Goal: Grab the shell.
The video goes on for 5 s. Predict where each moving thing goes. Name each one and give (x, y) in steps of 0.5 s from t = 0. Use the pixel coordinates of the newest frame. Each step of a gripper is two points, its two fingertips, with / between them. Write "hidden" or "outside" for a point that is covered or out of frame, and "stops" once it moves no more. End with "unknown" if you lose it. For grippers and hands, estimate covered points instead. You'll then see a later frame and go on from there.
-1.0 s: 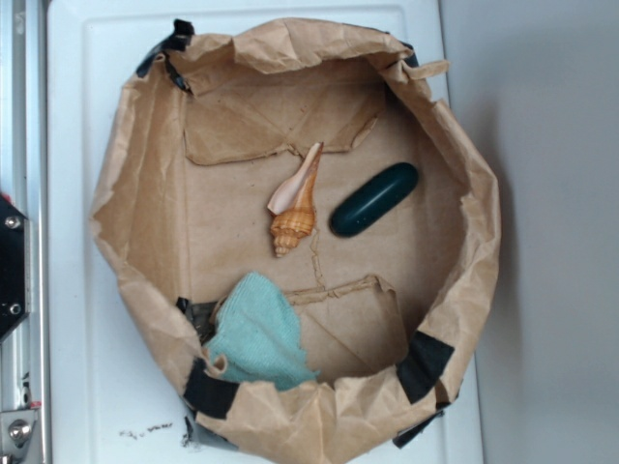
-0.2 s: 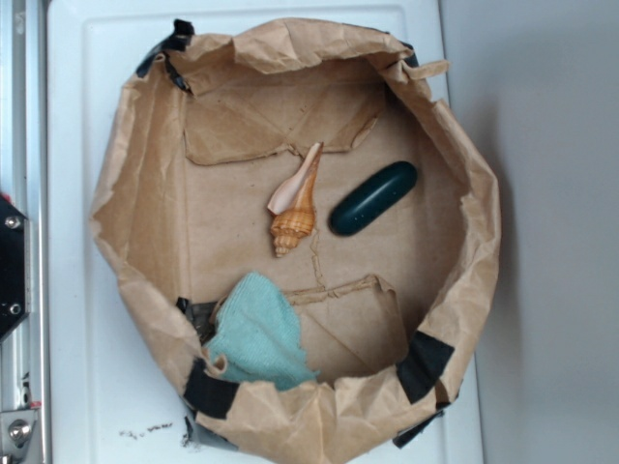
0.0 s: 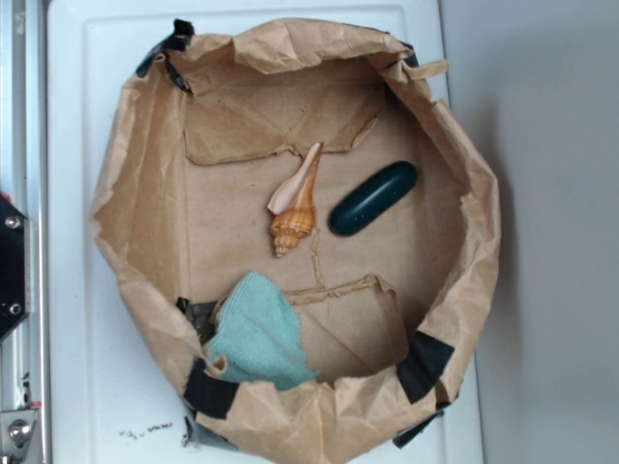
orange spiral seashell: (295, 202) (295, 202) hidden (295, 202) (295, 202) (295, 202) (295, 202) (276, 202) stops
dark green oblong case: (373, 198) (373, 198) hidden (373, 198) (373, 198) (373, 198) (384, 179) stops
robot's right gripper: outside (171, 281)/(198, 420) (272, 230)/(317, 338) (273, 166)/(312, 272) (270, 158)/(307, 256) (274, 176)/(300, 258) (291, 176)/(317, 250) (283, 188)/(297, 227) (294, 196)/(303, 218) (269, 166)/(286, 206) (254, 163)/(286, 245)

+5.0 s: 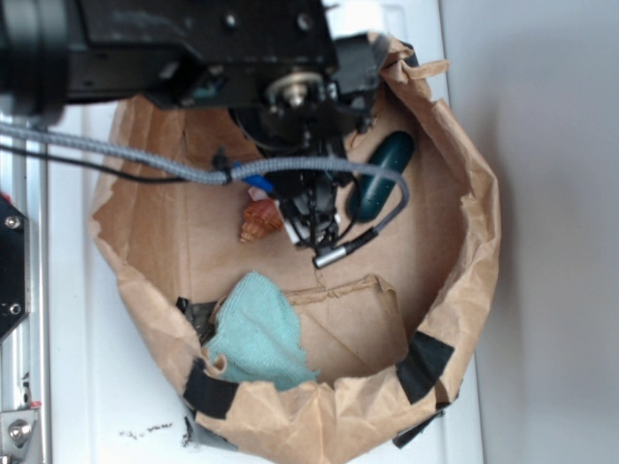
orange spiral seashell: (276, 202) (272, 201) (254, 194) (243, 204) (242, 202) (242, 202) (242, 202) (242, 202) (238, 201) (228, 199) (206, 199)
robot's right gripper: (254, 163)/(286, 245) (255, 181)/(284, 253) (257, 199)/(272, 235) (267, 212)/(276, 233) (268, 187)/(280, 211) (259, 163)/(284, 221) (247, 174)/(277, 249) (249, 187)/(276, 260) (244, 191)/(263, 253) (235, 196)/(248, 237) (219, 192)/(232, 233)

